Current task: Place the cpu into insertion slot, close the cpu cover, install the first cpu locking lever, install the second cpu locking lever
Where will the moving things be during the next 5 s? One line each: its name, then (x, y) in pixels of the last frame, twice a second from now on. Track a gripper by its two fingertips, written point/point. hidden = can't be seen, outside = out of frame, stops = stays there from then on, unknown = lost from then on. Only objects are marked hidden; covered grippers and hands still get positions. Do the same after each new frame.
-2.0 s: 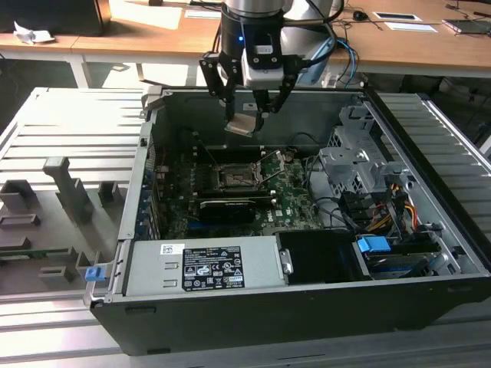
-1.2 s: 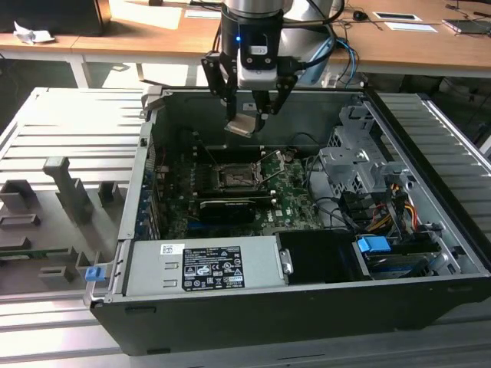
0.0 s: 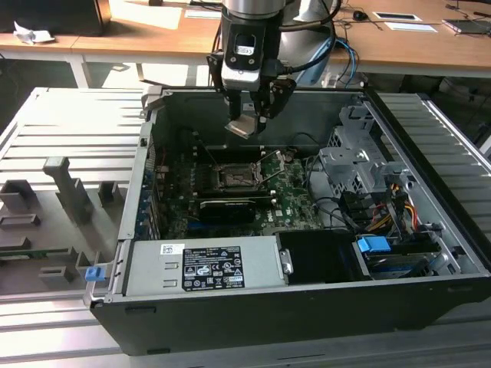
square silver CPU chip: (242, 127) (242, 130) (242, 131) (242, 132) (242, 133) (242, 133) (243, 133) (243, 134) stops
gripper: (257, 134)/(236, 122) (257, 137)/(238, 124) (256, 140)/(238, 127) (256, 141)/(238, 128) (256, 141)/(238, 128) (256, 142)/(239, 128) (256, 143)/(240, 129) (256, 144)/(240, 129) (255, 145)/(241, 130) stops

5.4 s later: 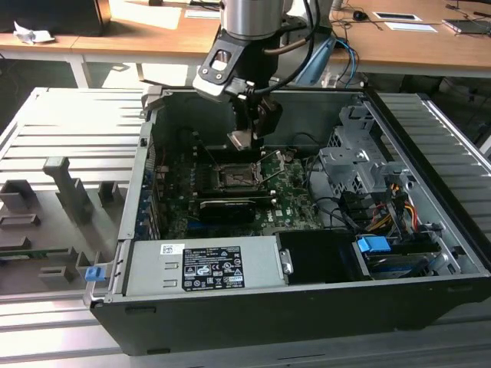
square silver CPU chip: (243, 139) (243, 140) (243, 141) (243, 142) (243, 143) (243, 143) (243, 144) (243, 147) (242, 153) (241, 159) (241, 164)
gripper: (255, 149)/(242, 133) (254, 151)/(243, 134) (254, 152)/(243, 136) (254, 153)/(243, 137) (254, 154)/(243, 137) (253, 154)/(243, 138) (253, 155)/(243, 138) (253, 156)/(243, 140) (251, 164)/(243, 147) (249, 172)/(243, 155) (248, 176)/(243, 160)

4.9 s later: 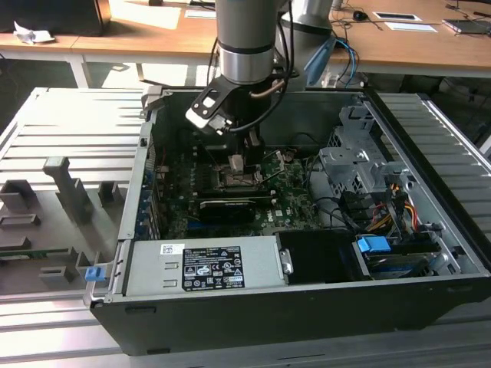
square silver CPU chip: (241, 163) (240, 166) (239, 169) (239, 172) (238, 174) stops
gripper: (248, 175)/(243, 158) (246, 177)/(242, 161) (244, 180)/(241, 164) (241, 182)/(239, 166) (240, 184)/(238, 168) (240, 186)/(238, 170) (240, 187)/(238, 168) (240, 185)/(238, 167) (240, 181)/(239, 168) (240, 176)/(239, 173) (240, 174)/(240, 174)

